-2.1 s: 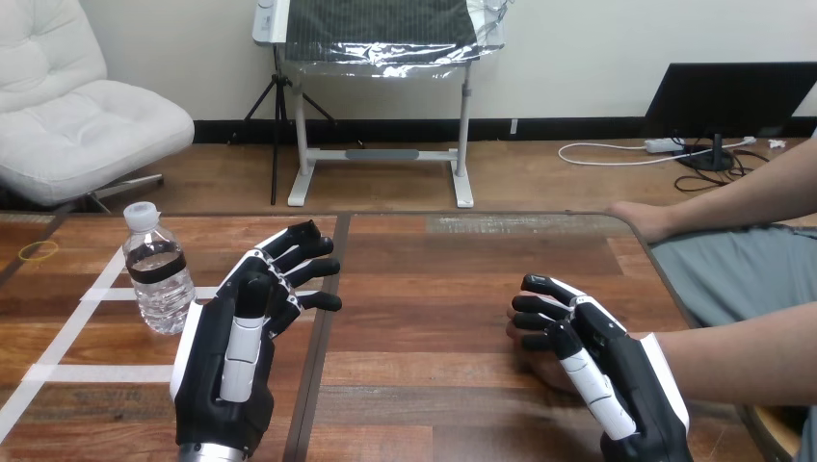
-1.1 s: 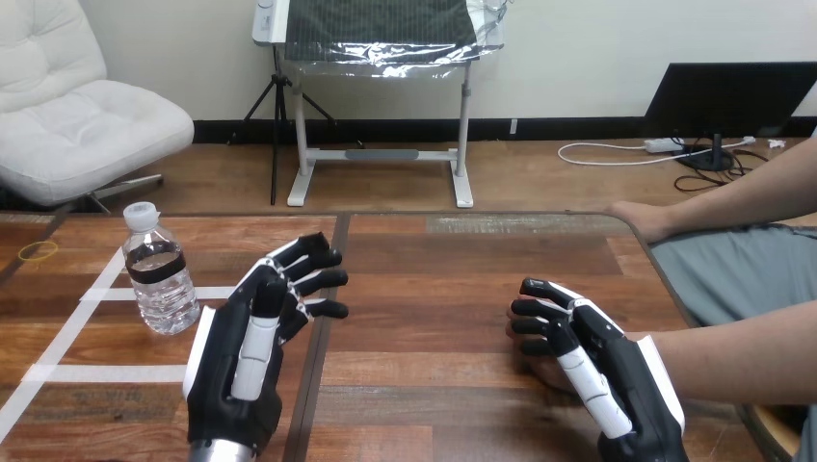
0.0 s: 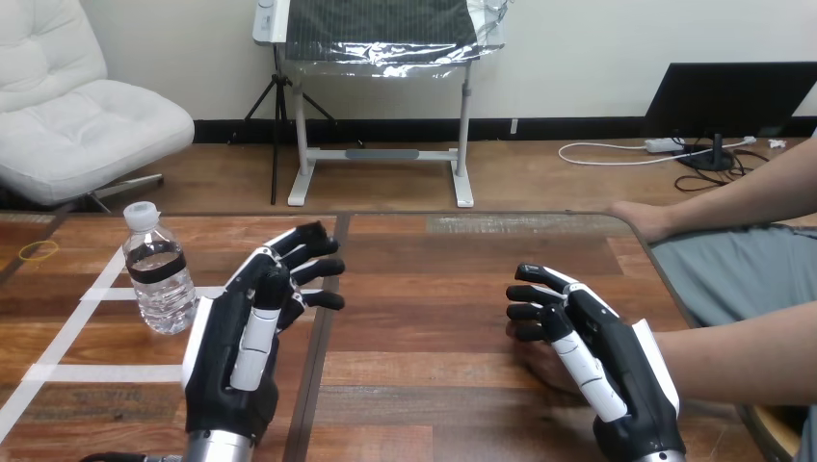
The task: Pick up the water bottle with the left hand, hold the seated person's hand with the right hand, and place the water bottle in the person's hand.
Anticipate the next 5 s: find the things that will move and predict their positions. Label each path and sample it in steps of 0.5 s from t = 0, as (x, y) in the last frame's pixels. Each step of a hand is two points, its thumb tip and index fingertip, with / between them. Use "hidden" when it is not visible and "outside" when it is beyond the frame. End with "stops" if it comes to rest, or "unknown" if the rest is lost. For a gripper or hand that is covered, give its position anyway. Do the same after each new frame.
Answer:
left robot hand: (274, 269)/(320, 227) (276, 269)/(306, 222) (260, 244)/(281, 195) (237, 177)/(240, 107) (214, 111)/(199, 18) (214, 55)/(138, 0) (222, 42)/(102, 0) (221, 59)/(89, 0) (244, 93)/(107, 3) (251, 119)/(122, 21) (249, 145)/(124, 53)
human hand on the left: (526, 319)/(507, 327) (526, 319)/(507, 327) (526, 319)/(508, 327) (526, 319)/(508, 327) (526, 319)/(508, 327) (526, 319)/(508, 327) (526, 319)/(508, 327) (526, 319)/(509, 327) (526, 319)/(509, 327) (536, 296)/(509, 325) (536, 296)/(509, 325)

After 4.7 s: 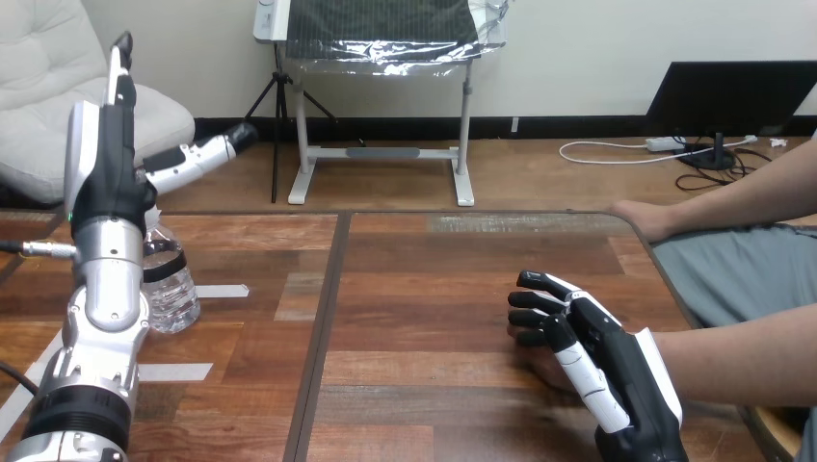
clear water bottle with black band: (158, 272) (158, 272) (158, 272) (158, 272) (158, 272) (158, 272) (158, 272) (160, 271) (166, 268) (172, 266) (179, 264)
left robot hand: (251, 129)/(125, 34) (248, 156)/(123, 65) (244, 170)/(120, 87) (236, 175)/(108, 100) (225, 177)/(95, 110) (213, 177)/(83, 122) (209, 179)/(84, 136) (219, 185)/(102, 149) (233, 192)/(122, 160) (240, 195)/(130, 163) (248, 198)/(139, 166)
human hand on the left: (536, 296)/(509, 325) (536, 296)/(509, 325) (536, 299)/(509, 325) (534, 302)/(509, 326) (532, 308)/(509, 327) stops

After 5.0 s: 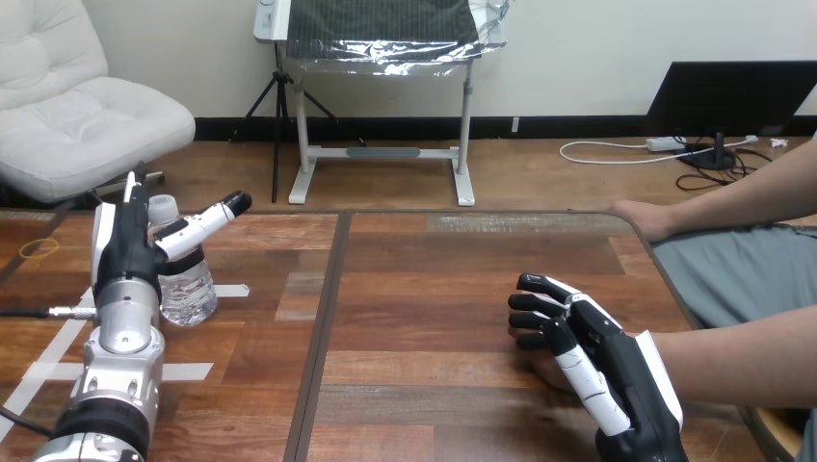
clear water bottle with black band: (179, 264) (179, 264) (179, 264) (179, 264) (179, 264) (179, 264) (188, 263) (210, 261) (233, 259) (247, 257) (249, 256)
left robot hand: (248, 198)/(139, 166) (246, 205)/(137, 174) (245, 212)/(134, 183) (244, 219)/(131, 191) (243, 226)/(133, 201) (243, 234)/(134, 211) (242, 238)/(143, 218) (240, 237)/(166, 221) (238, 236)/(189, 223) (238, 240)/(204, 229) (240, 251)/(205, 239)

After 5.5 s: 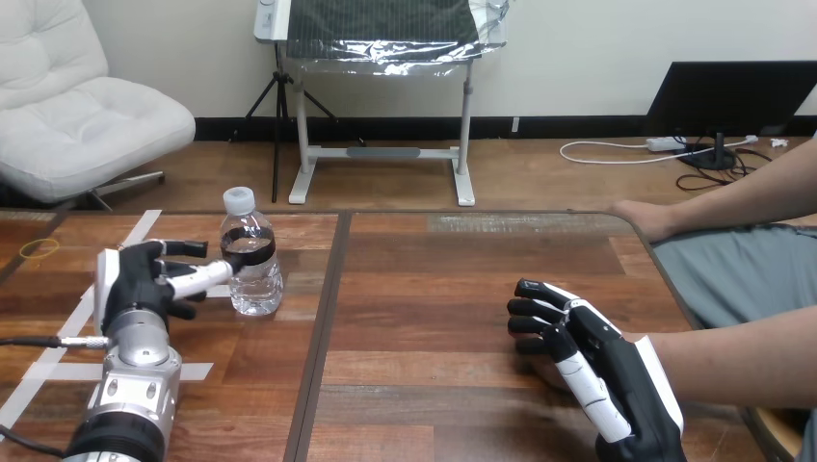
clear water bottle with black band: (250, 255) (250, 255) (250, 255) (250, 255) (250, 255) (250, 255) (250, 255) (253, 255) (264, 257) (272, 257) (283, 265)
left robot hand: (243, 263)/(207, 249) (245, 252)/(184, 239) (248, 242)/(161, 229) (253, 232)/(146, 220) (265, 224)/(164, 215) (277, 216)/(181, 210) (291, 204)/(199, 203) (310, 190)/(217, 188) (324, 186)/(232, 179) (335, 188)/(246, 179) (340, 205)/(243, 181)

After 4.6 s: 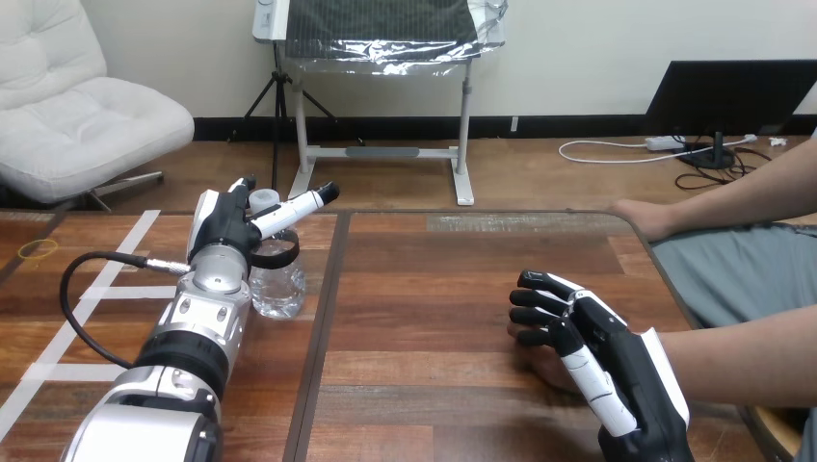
clear water bottle with black band: (273, 257) (286, 267) (286, 272) (289, 279) (301, 302) (303, 331) stops
left robot hand: (337, 189)/(249, 180) (341, 209)/(241, 181) (344, 230)/(248, 196) (348, 244)/(256, 207) (352, 246)/(270, 215) (355, 243)/(281, 221) (357, 240)/(280, 220) (359, 237)/(275, 216) (361, 234)/(274, 208) (359, 231)/(279, 195) (353, 227)/(281, 168)

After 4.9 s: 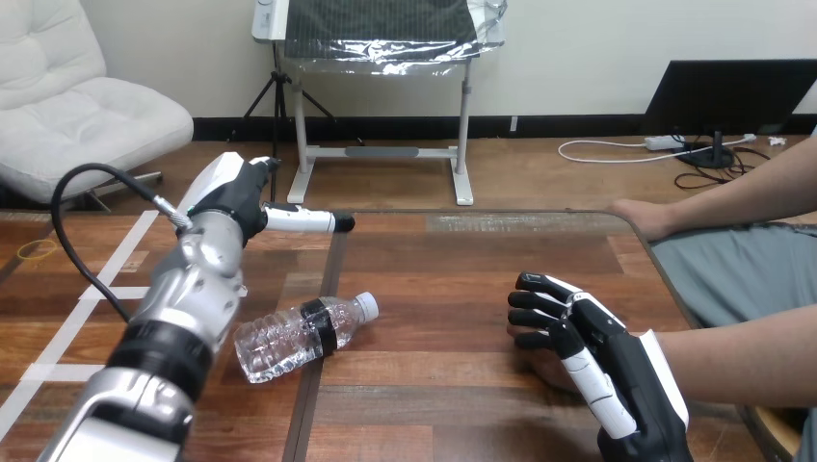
left robot hand: (354, 222)/(280, 163) (350, 246)/(286, 186) (347, 270)/(293, 208) (341, 290)/(294, 222) (341, 301)/(299, 240) (334, 308)/(300, 255) (335, 317)/(303, 255) (349, 328)/(319, 267) (358, 336)/(330, 274) (358, 343)/(331, 276) (356, 350)/(331, 278)
human hand on the left: (529, 314)/(508, 328) (528, 313)/(508, 325) (527, 312)/(507, 323) (526, 309)/(504, 318) (526, 307)/(503, 314) (527, 306)/(506, 312) (528, 308)/(509, 314) (530, 312)/(510, 320) (533, 317)/(513, 328) (534, 321)/(516, 335) (535, 323)/(517, 338)

